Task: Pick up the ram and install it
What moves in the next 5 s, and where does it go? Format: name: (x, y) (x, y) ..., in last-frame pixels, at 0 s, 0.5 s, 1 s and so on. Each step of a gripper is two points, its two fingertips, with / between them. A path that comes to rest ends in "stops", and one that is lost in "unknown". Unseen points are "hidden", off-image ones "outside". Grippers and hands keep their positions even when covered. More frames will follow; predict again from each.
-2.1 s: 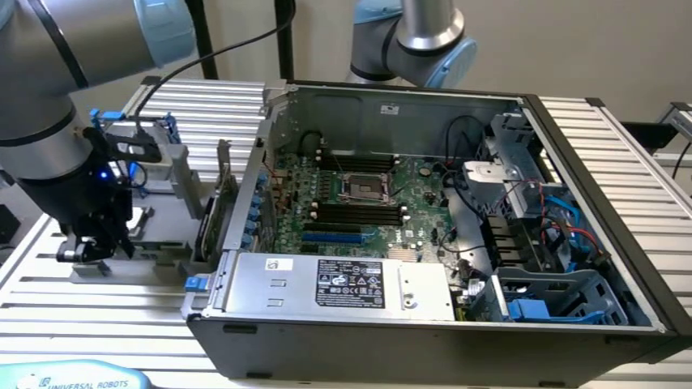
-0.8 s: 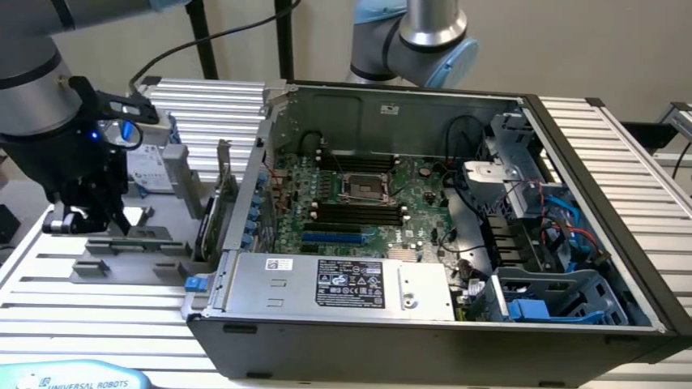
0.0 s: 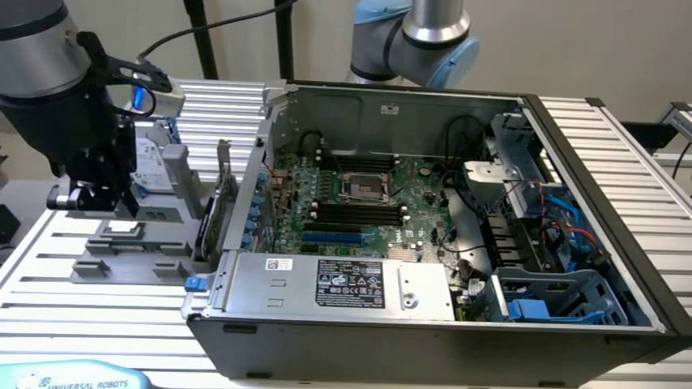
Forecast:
green RAM stick: (123, 213) (135, 196) (146, 183) (163, 172) (183, 169) (204, 169) (226, 169) (248, 170) (269, 170) (291, 170) (311, 171)
gripper: (130, 210)/(129, 212) (139, 196)/(138, 199) (152, 182)/(151, 185) (167, 169)/(166, 171) (189, 166)/(188, 169) (211, 166)/(210, 168) (233, 166)/(232, 168) (254, 167)/(253, 169) (275, 167)/(275, 169) (297, 168)/(296, 170) (318, 168)/(318, 171)

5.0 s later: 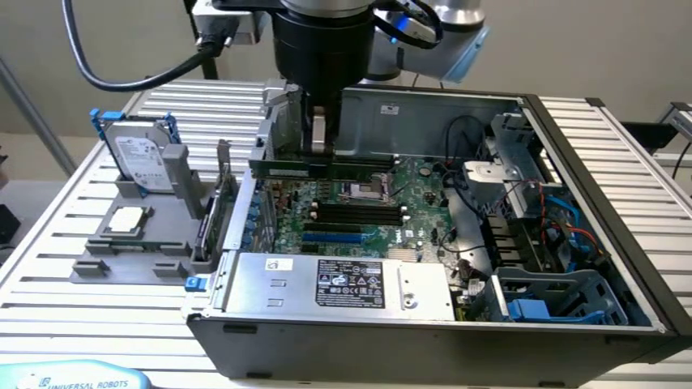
green RAM stick: (311, 171) (332, 171) (348, 169) (356, 165) (362, 160) stops
gripper: (318, 168)/(318, 171) (338, 169)/(338, 171) (356, 167)/(356, 170) (363, 163)/(363, 165) (367, 158)/(367, 160) (369, 155)/(369, 157) (369, 155)/(369, 157) (369, 159)/(369, 161) stops

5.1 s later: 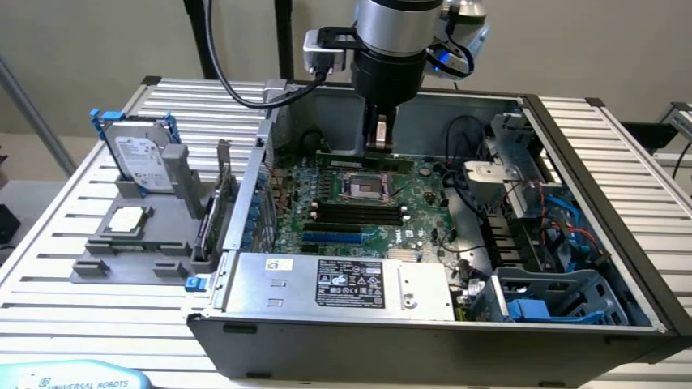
green RAM stick: (364, 163) (364, 163) (364, 164) (364, 165) (364, 168) (363, 172) (363, 177) (363, 182) (362, 187) (362, 192) (362, 196)
gripper: (369, 162)/(369, 164) (369, 162)/(369, 164) (369, 162)/(369, 164) (369, 163)/(369, 164) (368, 167)/(368, 168) (368, 171)/(368, 172) (368, 175)/(368, 177) (367, 180)/(368, 181) (367, 184)/(367, 186) (366, 189)/(366, 190) (367, 193)/(367, 195)

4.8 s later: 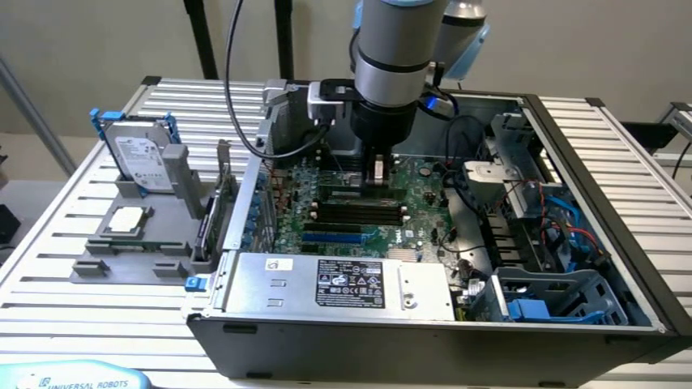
green RAM stick: (362, 194) (362, 198) (362, 202) (361, 206) stops
gripper: (367, 191)/(367, 193) (367, 196)/(367, 197) (367, 200)/(367, 202) (366, 204)/(366, 206) (366, 207)/(366, 209) stops

